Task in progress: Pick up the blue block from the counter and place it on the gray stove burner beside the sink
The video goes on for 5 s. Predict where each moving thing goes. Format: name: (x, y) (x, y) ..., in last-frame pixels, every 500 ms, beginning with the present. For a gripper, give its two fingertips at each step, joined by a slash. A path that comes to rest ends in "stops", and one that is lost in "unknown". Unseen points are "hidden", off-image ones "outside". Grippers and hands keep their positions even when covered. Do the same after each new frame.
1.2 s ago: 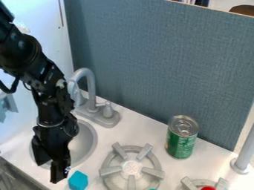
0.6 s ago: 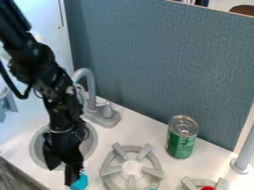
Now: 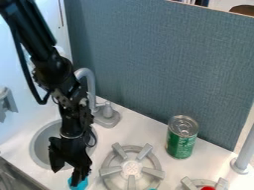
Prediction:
blue block: (78, 181) (78, 181) (77, 182) (74, 182) (77, 169) (106, 152) (123, 155) (130, 160) (132, 163) stops
black robot gripper: (55, 172)/(74, 186) (61, 177)/(80, 189) (64, 180)/(84, 189) (59, 183)/(78, 189) (65, 174)/(79, 181) (94, 156)/(107, 166) (112, 158)/(125, 168) (118, 162)/(131, 172) (117, 165)/(132, 177) (127, 153)/(145, 168) (149, 133)/(167, 148)

